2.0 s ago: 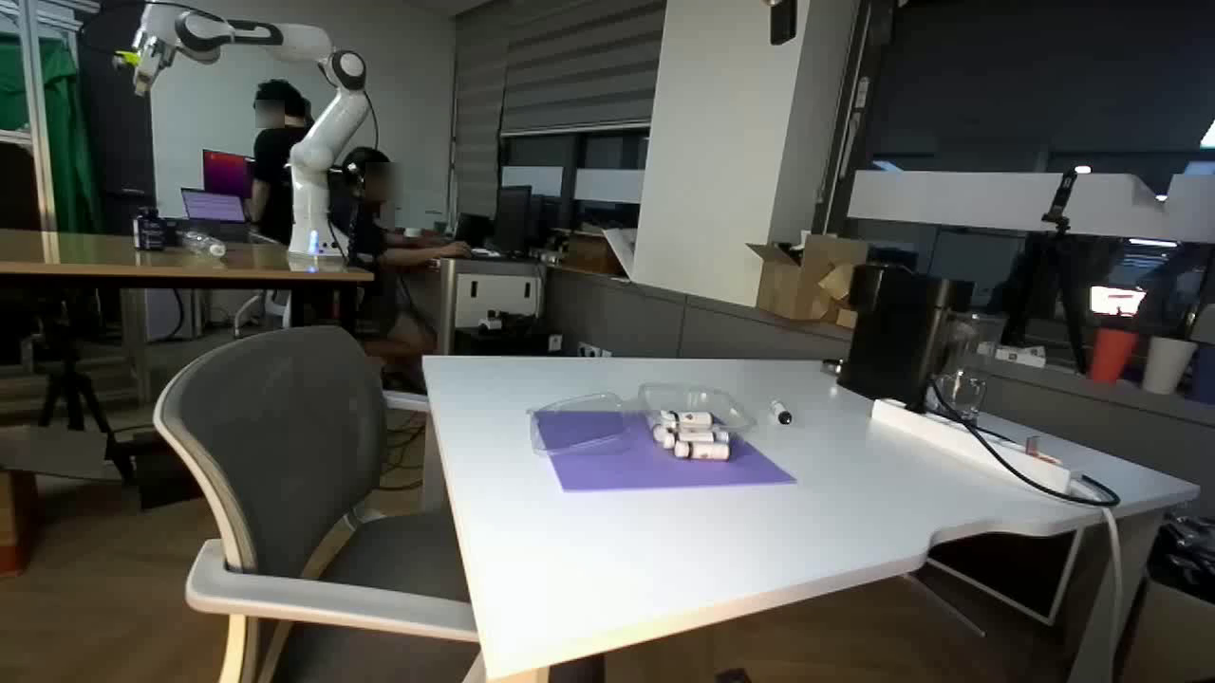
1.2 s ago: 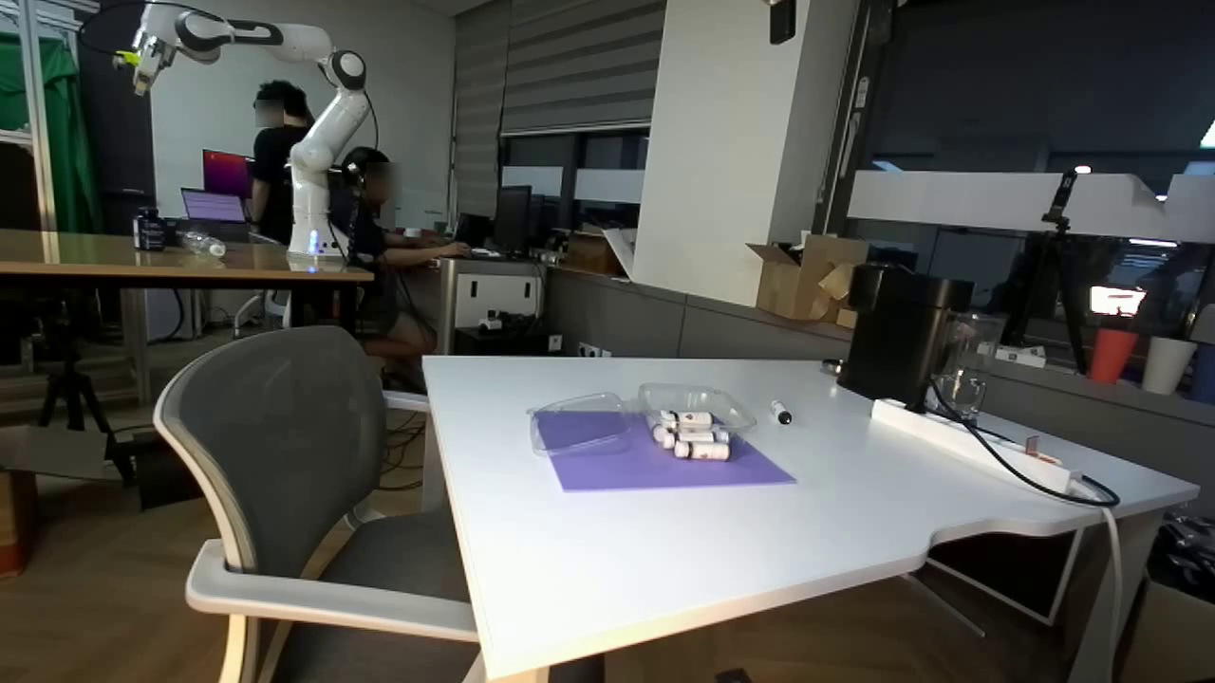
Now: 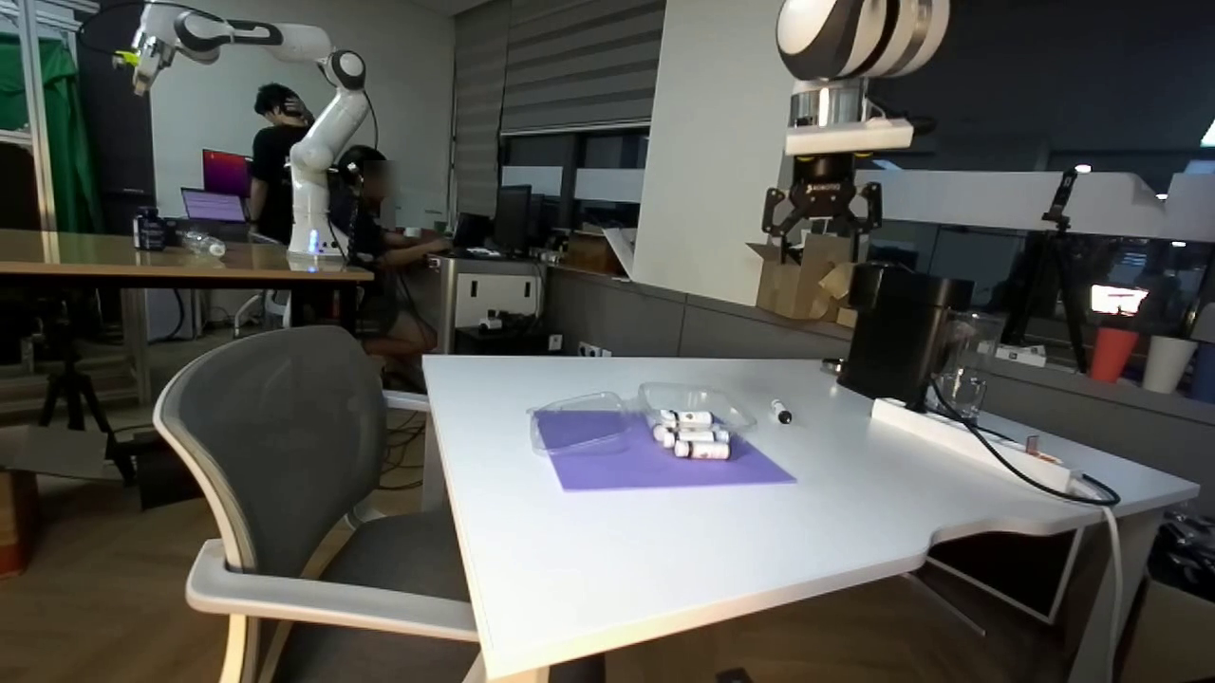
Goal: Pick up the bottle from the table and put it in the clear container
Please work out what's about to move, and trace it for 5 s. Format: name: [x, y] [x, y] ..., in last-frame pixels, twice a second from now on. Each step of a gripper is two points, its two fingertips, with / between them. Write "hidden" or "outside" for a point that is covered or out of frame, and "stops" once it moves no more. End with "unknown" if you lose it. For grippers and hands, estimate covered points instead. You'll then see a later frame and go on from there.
gripper: [848, 262]/[784, 264] [836, 335]/[779, 334] [829, 339]/[774, 338] [831, 357]/[778, 356] [805, 393]/[758, 388] [796, 404]/[750, 399] [795, 416]/[769, 413] [780, 400]/[779, 400] [803, 396]/[780, 394] [818, 414]/[775, 409] [789, 419]/[768, 417]

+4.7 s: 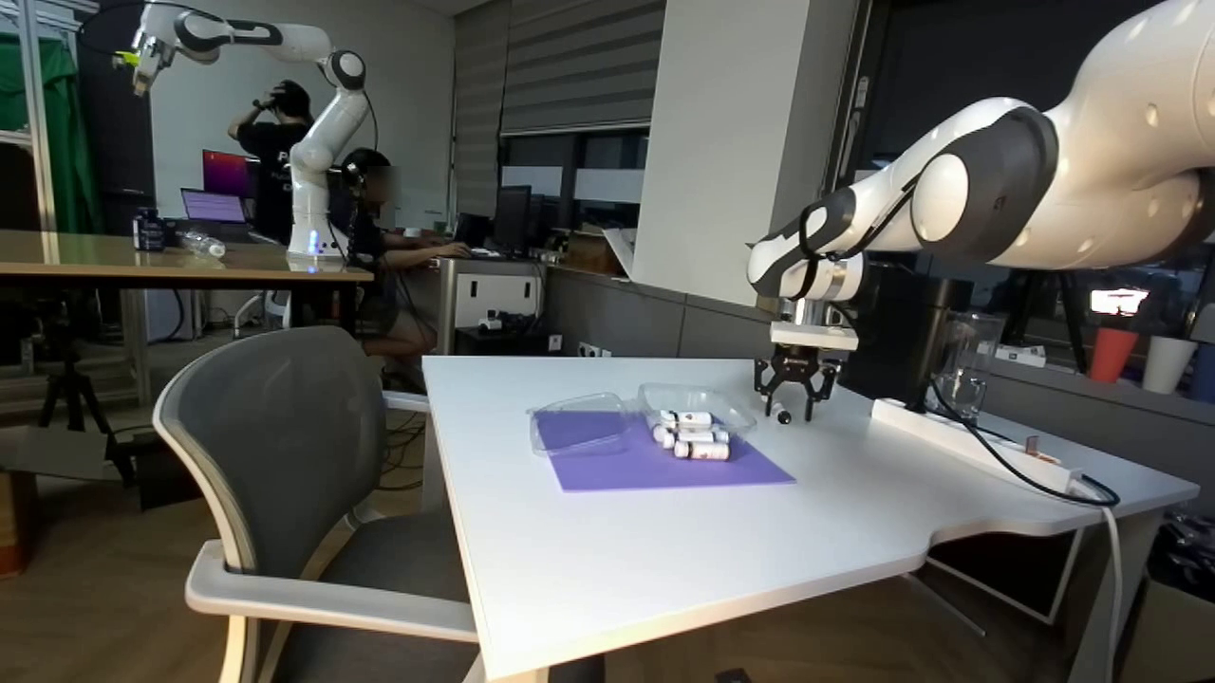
small white bottle with dark cap: [780, 412] [775, 406] [764, 388] [751, 363] [738, 339] [731, 333] [713, 337] [693, 342] [683, 354] [682, 356] [678, 369]
gripper: [807, 418]/[769, 414] [783, 418]/[769, 416] [764, 376]/[751, 374] [745, 346]/[733, 345] [750, 338]/[741, 338] [749, 338]/[741, 338] [730, 341]/[726, 343] [703, 343]/[705, 346] [695, 357]/[698, 359] [695, 358]/[698, 360] [688, 373]/[693, 374]

